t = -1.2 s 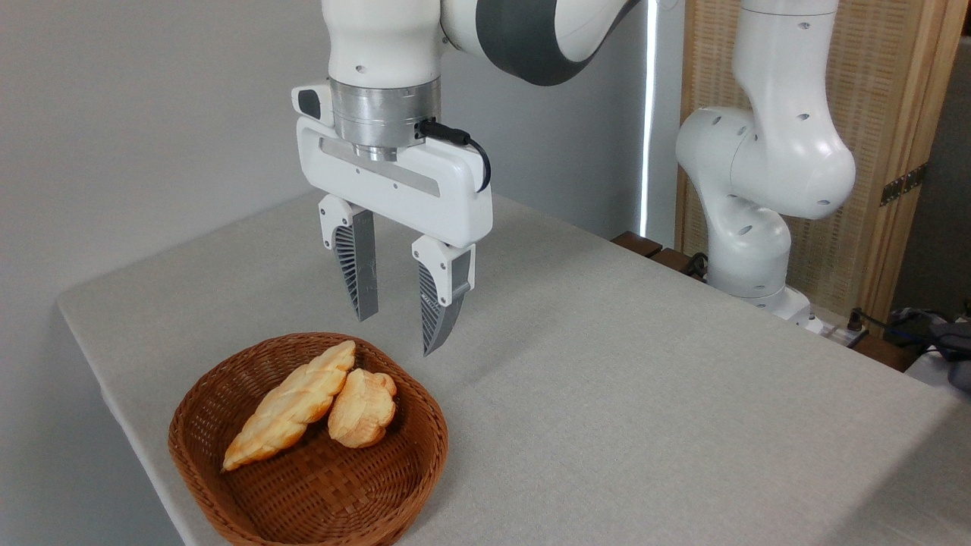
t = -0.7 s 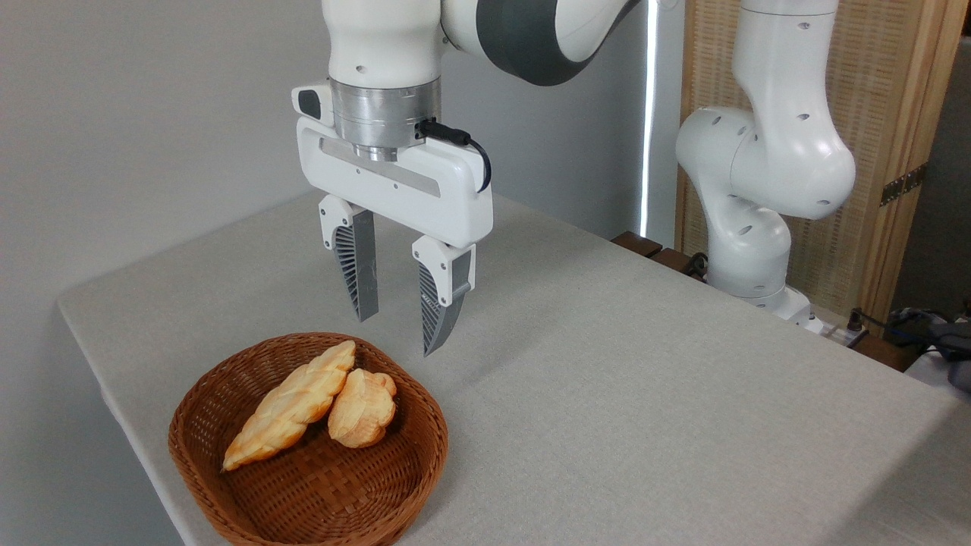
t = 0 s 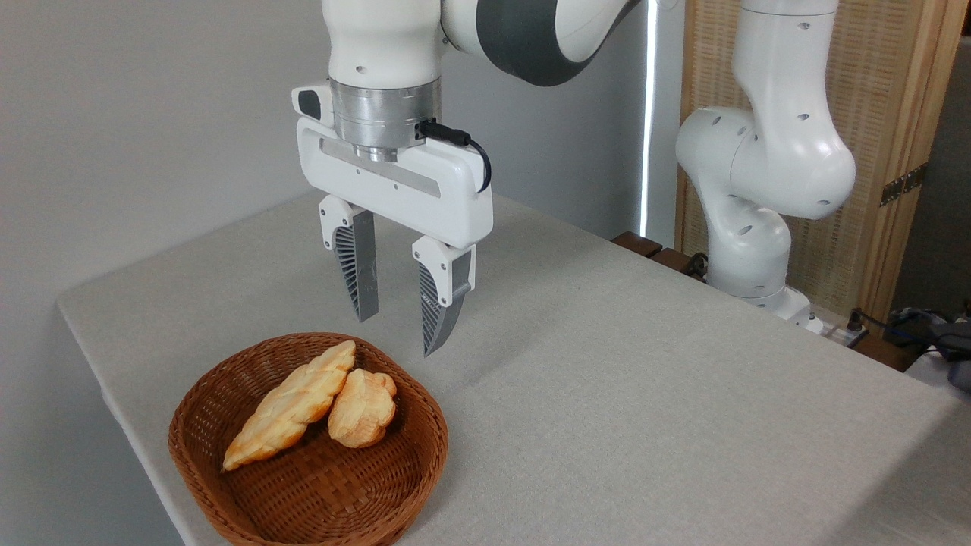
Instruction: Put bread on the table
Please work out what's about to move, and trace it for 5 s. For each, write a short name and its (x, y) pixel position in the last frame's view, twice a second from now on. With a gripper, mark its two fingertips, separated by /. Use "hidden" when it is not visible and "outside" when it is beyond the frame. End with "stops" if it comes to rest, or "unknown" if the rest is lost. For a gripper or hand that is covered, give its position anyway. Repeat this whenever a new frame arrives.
white gripper with grey fingers: (364, 318)/(428, 353) (364, 321)/(428, 357) (366, 329)/(428, 364) (367, 340)/(428, 375) (358, 334)/(421, 369) (351, 330)/(415, 365) (350, 330)/(415, 365) (316, 341)/(377, 379) (259, 359)/(312, 402) (232, 376)/(276, 421) (250, 390)/(284, 433)

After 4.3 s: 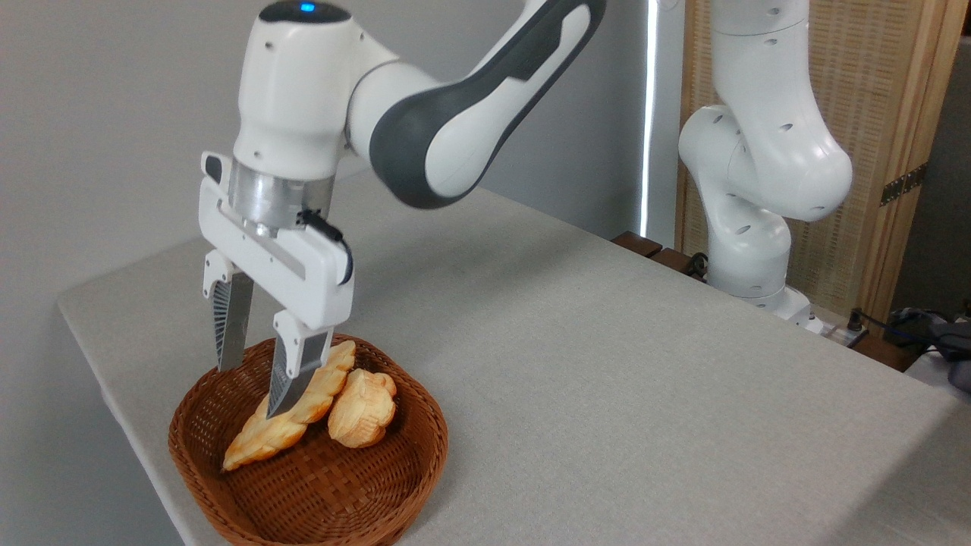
long braided bread loaf: (291, 403) (289, 407) (287, 410) (290, 405) (311, 367) (333, 329) (364, 294) (434, 270) (454, 306) (460, 300) (460, 299)
white gripper with grey fingers: (225, 370)/(273, 416) (242, 384)/(281, 428) (260, 398)/(289, 440) (279, 402)/(300, 442) (298, 363)/(320, 398) (318, 325)/(339, 355) (348, 291)/(369, 316) (417, 278)/(442, 296) (402, 274)/(436, 306) (362, 294)/(403, 335) (332, 322)/(378, 365)

